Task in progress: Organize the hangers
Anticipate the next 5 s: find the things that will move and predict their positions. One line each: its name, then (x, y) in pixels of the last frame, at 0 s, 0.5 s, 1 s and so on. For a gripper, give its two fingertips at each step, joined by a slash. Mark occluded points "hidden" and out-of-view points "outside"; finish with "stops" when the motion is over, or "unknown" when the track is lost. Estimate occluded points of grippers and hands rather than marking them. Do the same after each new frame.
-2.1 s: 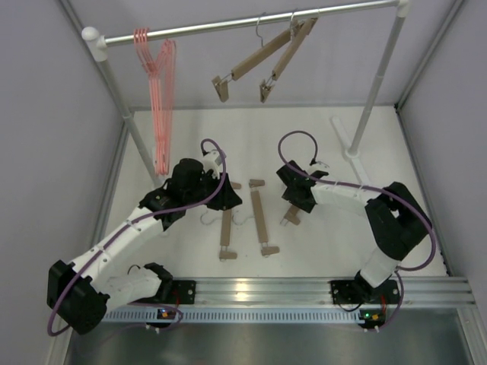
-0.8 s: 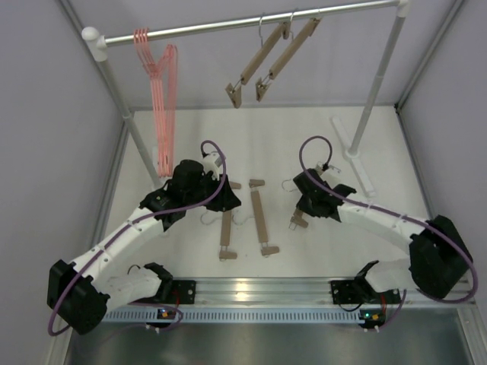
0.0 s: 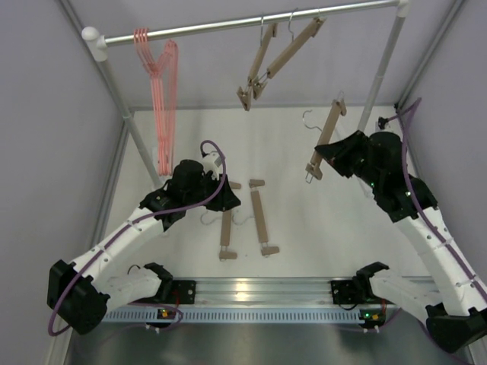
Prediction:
beige clip hanger: (326, 138) (331, 91) (326, 61) (321, 44) (315, 39) (298, 42) (284, 46) (279, 52) stops
robot's right gripper: (320, 149)/(322, 151) (320, 109)/(322, 112) (320, 74)/(321, 77) (315, 55)/(316, 58) (310, 54)/(311, 58) (290, 57)/(291, 60) (277, 60)/(278, 63) (279, 58)/(281, 67) (301, 106)/(306, 113) (271, 216)/(280, 218) (256, 235)/(266, 234)

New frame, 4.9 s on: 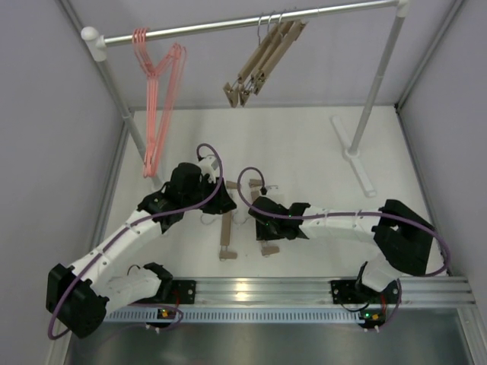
beige clip hanger: (259, 217) (258, 217) (259, 217) (274, 212) (290, 207) (304, 201) (314, 157) (327, 97) (335, 61) (335, 46) (305, 46)
robot's right gripper: (258, 234)/(268, 233) (255, 235)/(266, 234) (259, 234)/(265, 233) (282, 228)/(288, 228) (303, 203)/(309, 205) (309, 205)/(313, 209) (321, 162)/(323, 166) (336, 104)/(336, 110) (344, 72)/(342, 79) (342, 57)/(340, 64) (313, 58)/(311, 65)

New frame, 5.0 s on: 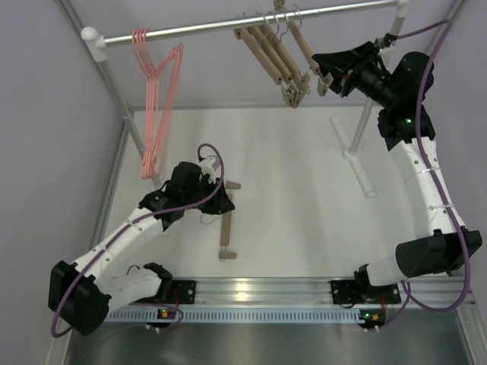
beige clip hanger: (303, 46) (296, 47) (297, 59) (295, 58) stops
beige clip hanger: (226, 221) (226, 221) (226, 221) (226, 221) (226, 221) (234, 219) (268, 209) (271, 207) (270, 207) (269, 207) (278, 196)
robot's left gripper: (228, 206)/(234, 207) (228, 206)/(233, 206) (227, 205)/(233, 206) (227, 206)/(233, 207) (217, 225)/(223, 225) (225, 232)/(234, 231) (270, 217)/(277, 217) (260, 209)/(269, 209) (219, 188)/(229, 186) (218, 193)/(228, 192) (218, 193)/(228, 192)
robot's right gripper: (312, 59)/(311, 65) (305, 60)/(304, 67) (307, 57)/(306, 69) (316, 74)/(314, 86) (324, 135)/(327, 145) (325, 167)/(332, 174) (323, 189)/(332, 196) (295, 207)/(308, 210) (276, 220)/(288, 218) (272, 224)/(279, 222) (278, 226)/(281, 225)

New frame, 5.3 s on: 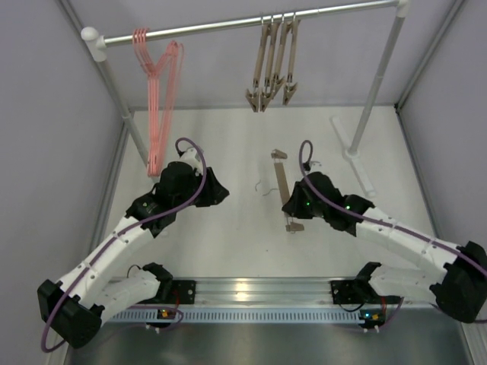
beige clip hanger: (284, 190) (319, 151) (322, 91) (323, 55) (320, 45) (314, 45) (309, 46) (307, 49) (308, 58) stops
robot's left gripper: (218, 193)/(227, 192) (219, 196)/(229, 195) (223, 210)/(232, 210) (222, 216)/(231, 216) (222, 216)/(231, 217) stops
robot's right gripper: (287, 208)/(291, 208) (319, 168)/(321, 169) (320, 110)/(320, 113) (323, 67)/(322, 70) (319, 60)/(318, 64) (311, 61)/(310, 65) (303, 63)/(303, 67) (304, 61)/(303, 67) (312, 60)/(311, 71) (338, 120)/(344, 128) (330, 189)/(348, 195)

